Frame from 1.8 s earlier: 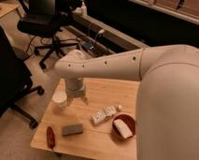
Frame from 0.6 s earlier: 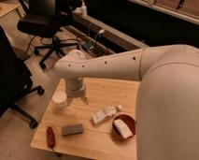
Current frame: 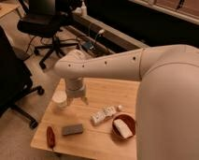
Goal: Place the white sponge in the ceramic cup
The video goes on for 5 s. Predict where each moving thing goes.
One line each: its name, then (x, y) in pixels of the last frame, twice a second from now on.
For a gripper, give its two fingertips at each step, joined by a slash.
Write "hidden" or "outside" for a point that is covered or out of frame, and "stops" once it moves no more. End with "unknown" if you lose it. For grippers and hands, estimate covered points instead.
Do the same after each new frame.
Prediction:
robot's right gripper: (71, 105)/(90, 103) (71, 105)/(90, 103) (71, 105)/(90, 103) (71, 105)/(90, 103) (71, 105)/(90, 103) (71, 105)/(90, 103) (71, 105)/(90, 103) (75, 109)/(93, 104) (89, 114)/(108, 108) (99, 119)/(118, 113) (104, 123)/(123, 117)

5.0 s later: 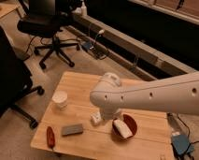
robot's right gripper: (104, 123)/(123, 117) (111, 124)/(130, 118) (112, 122)/(131, 117) (112, 122)/(131, 117) (112, 122)/(131, 117) (114, 120)/(133, 113) (116, 121)/(134, 114) (116, 125)/(133, 117) (119, 125)/(136, 118) (118, 128)/(135, 120) (116, 129)/(133, 120)

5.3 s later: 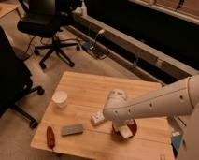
white sponge: (123, 129) (123, 129) (123, 129) (125, 128) (128, 127) (129, 125) (126, 117) (111, 104) (88, 99) (71, 94) (61, 93)
black office chair: (12, 81) (12, 81) (12, 81) (12, 81) (12, 81) (12, 81) (12, 81) (13, 81) (14, 79) (16, 72) (17, 69)
robot's right gripper: (116, 129)/(132, 120) (117, 128)/(133, 120) (116, 128)/(132, 120) (117, 128)/(133, 120) (122, 126)/(130, 122) (124, 124)/(129, 122) (124, 113)/(126, 112) (108, 100)/(109, 99) (84, 97)/(85, 96) (68, 92)/(69, 92) (60, 87)/(62, 87)

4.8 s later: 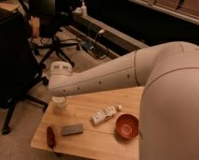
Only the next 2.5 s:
white sponge: (63, 92) (60, 93) (59, 94) (60, 95) stops
robot's right gripper: (63, 88)/(64, 87) (55, 88)/(57, 87) (53, 89)/(54, 88) (54, 91)/(56, 90) (56, 90)/(58, 90) (56, 90)/(57, 89)

